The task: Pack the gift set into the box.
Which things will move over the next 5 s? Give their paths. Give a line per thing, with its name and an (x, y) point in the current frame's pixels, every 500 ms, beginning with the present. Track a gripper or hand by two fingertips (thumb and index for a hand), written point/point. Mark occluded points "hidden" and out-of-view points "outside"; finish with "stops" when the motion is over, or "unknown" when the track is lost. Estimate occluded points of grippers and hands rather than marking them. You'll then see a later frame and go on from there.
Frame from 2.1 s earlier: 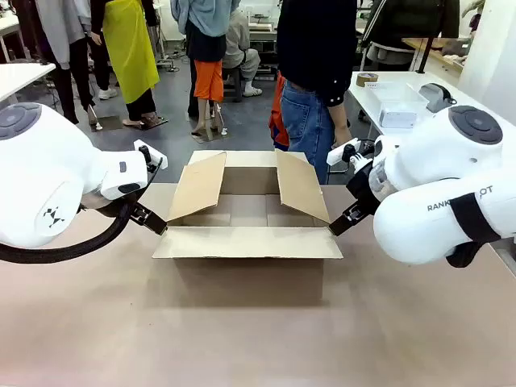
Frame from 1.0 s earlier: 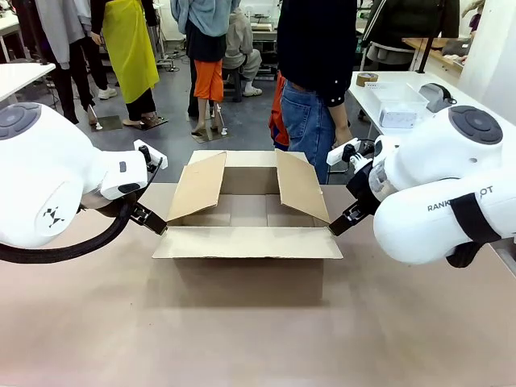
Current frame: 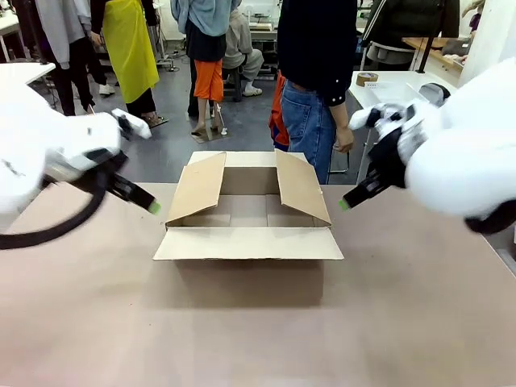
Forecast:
grey CAMPUS zipper pouch: (437, 98) (437, 98) (437, 98) hidden hidden hidden (413, 73) hidden hidden hidden hidden
hand on the left: (335, 148)/(340, 152) (333, 148)/(339, 153) (332, 148)/(338, 153) (326, 150)/(333, 155) (319, 152)/(327, 156) (321, 152)/(329, 157) (330, 149)/(338, 154) (329, 149)/(337, 154) (324, 150)/(332, 155) (319, 151)/(327, 157) (328, 146)/(336, 152)
hand on the right: outside outside outside outside (425, 87)/(436, 88) (418, 71)/(431, 71) (414, 62)/(427, 55) outside (414, 81)/(428, 81) (416, 82)/(430, 83) (410, 79)/(423, 79)
robot's left gripper: (156, 213)/(129, 198) (37, 139)/(39, 139) outside outside (56, 160)/(56, 180) (186, 160)/(164, 181) (197, 162)/(170, 180) (225, 157)/(189, 164) (232, 171)/(195, 174) (231, 184)/(194, 181) (222, 184)/(186, 178)
robot's right gripper: (369, 191)/(342, 206) (455, 168)/(441, 153) outside outside (465, 174)/(442, 150) (351, 185)/(313, 185) (331, 177)/(294, 183) (332, 171)/(295, 173) stops

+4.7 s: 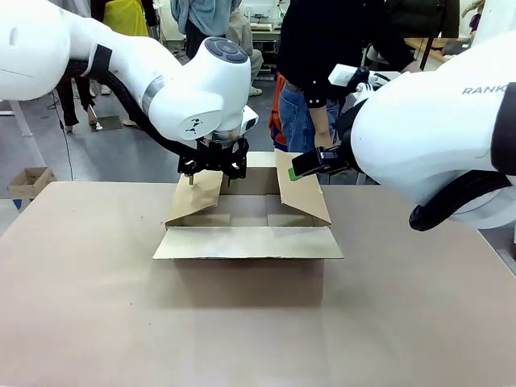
hand on the left: (317, 152)/(325, 157) (335, 143)/(343, 148) (338, 143)/(346, 149) (331, 147)/(339, 152) (325, 150)/(333, 154) (318, 151)/(327, 156) outside outside (321, 142)/(329, 148) (317, 142)/(325, 148) outside
hand on the right: (418, 82)/(431, 84) (405, 77)/(418, 76) (389, 82)/(399, 84) (402, 82)/(412, 83) (414, 82)/(426, 82) (421, 85)/(434, 86) outside (389, 89)/(397, 90) outside outside (409, 73)/(422, 72)
robot's left gripper: (230, 186)/(194, 182) (220, 179)/(184, 172) (206, 160)/(167, 153) (168, 154)/(129, 156) (156, 174)/(121, 186) (157, 179)/(123, 191) stops
robot's right gripper: (330, 172)/(292, 174) (330, 172)/(292, 174) (330, 172)/(292, 174) (330, 172)/(293, 174) (330, 172)/(293, 173) (329, 172)/(291, 175) (305, 166)/(266, 175) (305, 160)/(267, 172) (299, 172)/(265, 188) (303, 172)/(271, 186) (336, 148)/(302, 163)

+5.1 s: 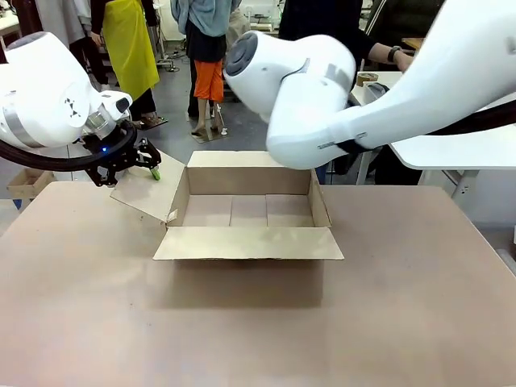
translucent plastic basket: (396, 98) hidden hidden hidden (371, 94) (372, 96) (368, 115) (355, 116) (302, 114) (257, 141) (247, 194)
grey CAMPUS zipper pouch: (385, 96) hidden hidden hidden hidden hidden (363, 111) (352, 105) (305, 103) (264, 130) (254, 184)
white rectangular pack: hidden hidden hidden hidden hidden hidden hidden (340, 119) (288, 114) (239, 140) (228, 199)
black pen: hidden hidden hidden hidden hidden hidden hidden hidden hidden (281, 150) (271, 203)
white marker with black cap: hidden hidden hidden hidden hidden hidden hidden hidden hidden (285, 155) (277, 208)
hand on the left: outside (331, 143)/(338, 149) outside outside (355, 89)/(352, 106) (345, 89)/(344, 105) (332, 108)/(337, 120) (311, 101)/(313, 116) (258, 91)/(253, 102) (209, 113)/(199, 121) (195, 169)/(182, 181)
hand on the right: (409, 73)/(422, 72) outside outside outside (357, 69)/(366, 76) (360, 70)/(370, 79) outside outside outside (310, 121)/(319, 137) (296, 167)/(313, 184)
robot's right gripper: (346, 145)/(311, 159) (369, 169)/(332, 170) (373, 176)/(336, 175) stops

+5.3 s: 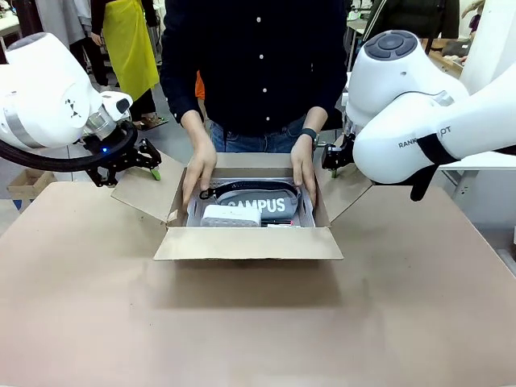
hand on the left: (204, 188)/(185, 206) (254, 149)/(244, 158) (217, 160)/(210, 167) (213, 160)/(206, 166) (211, 159)/(203, 166) (202, 162)/(192, 171) (194, 162)/(184, 173) (203, 157)/(200, 175) (197, 170)/(197, 183) (185, 182)/(188, 194) (176, 188)/(186, 207)
hand on the right: (298, 185)/(314, 205) (312, 162)/(318, 169) (312, 165)/(318, 172) (315, 164)/(320, 171) (316, 164)/(322, 171) (324, 157)/(330, 166) (318, 150)/(322, 163) (300, 160)/(303, 169) (300, 168)/(302, 176) (302, 169)/(300, 177) (299, 170)/(291, 174)
robot's left gripper: (157, 178)/(122, 191) (157, 178)/(122, 191) (148, 137)/(117, 158) (21, 88)/(33, 138) (30, 100)/(40, 149) (22, 97)/(34, 147) stops
robot's right gripper: (372, 174)/(335, 174) (372, 174)/(335, 174) (375, 163)/(339, 156) (376, 162)/(340, 155) (378, 161)/(342, 151) (369, 146)/(339, 125) (453, 166)/(459, 124) (448, 177)/(453, 136) (454, 174)/(460, 132) stops

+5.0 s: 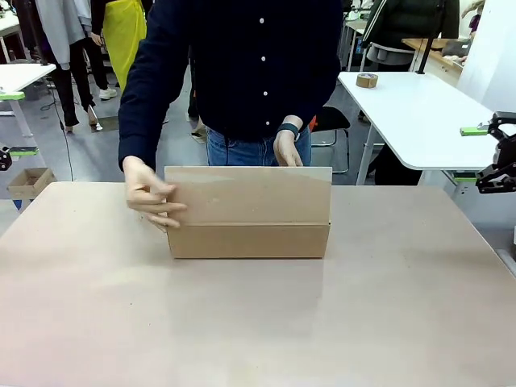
brown cardboard box: (249, 213) (248, 224) (245, 230) stops
hand on the left: (176, 188)/(186, 207) (202, 196)/(181, 222) (216, 178)/(192, 193) (222, 171)/(196, 185) stops
hand on the right: (299, 170)/(291, 174) (283, 183)/(302, 183) (286, 210)/(306, 228) (286, 198)/(303, 221) (284, 176)/(299, 196) stops
robot's left gripper: (23, 98)/(35, 148) (23, 98)/(35, 148) (23, 98)/(35, 148) (23, 98)/(35, 148) (85, 110)/(97, 157) (115, 143)/(129, 186) (151, 169)/(162, 185) (180, 172)/(183, 152) (183, 169)/(185, 146) (201, 208)/(210, 184) (207, 222)/(217, 197)
robot's right gripper: (453, 175)/(459, 134) (453, 175)/(459, 134) (453, 175)/(459, 134) (453, 175)/(459, 133) (391, 188)/(391, 153) (346, 215)/(346, 188) (318, 200)/(322, 194) (291, 175)/(299, 187) (286, 183)/(292, 195) (272, 181)/(275, 206) (267, 181)/(265, 202)

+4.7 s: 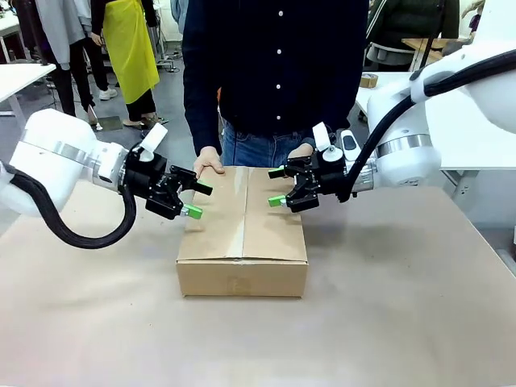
brown tape roll: (367, 80) (367, 80) (367, 80) (367, 80) (367, 80) (367, 80) (367, 80) (369, 79) (329, 73) (297, 101) (272, 113)
hand on the left: (223, 172)/(193, 188) (223, 172)/(193, 188) (223, 172)/(193, 188) (223, 172)/(193, 188) outside outside (302, 167)/(295, 173) (322, 135)/(322, 142) (347, 65)/(353, 70) (286, 83)/(286, 88) (239, 29)/(236, 37)
hand on the right: (284, 176)/(299, 196) (284, 176)/(299, 196) (284, 176)/(299, 196) (285, 176)/(300, 194) (292, 174)/(302, 187) (307, 156)/(315, 164) (330, 94)/(339, 85) (362, 77)/(374, 76) (343, 79)/(354, 76) (298, 89)/(308, 96) (278, 89)/(280, 103)
robot's left gripper: (201, 215)/(212, 192) (210, 222)/(219, 196) stops
robot's right gripper: (269, 177)/(269, 201) (271, 184)/(269, 203) (277, 189)/(276, 207) stops

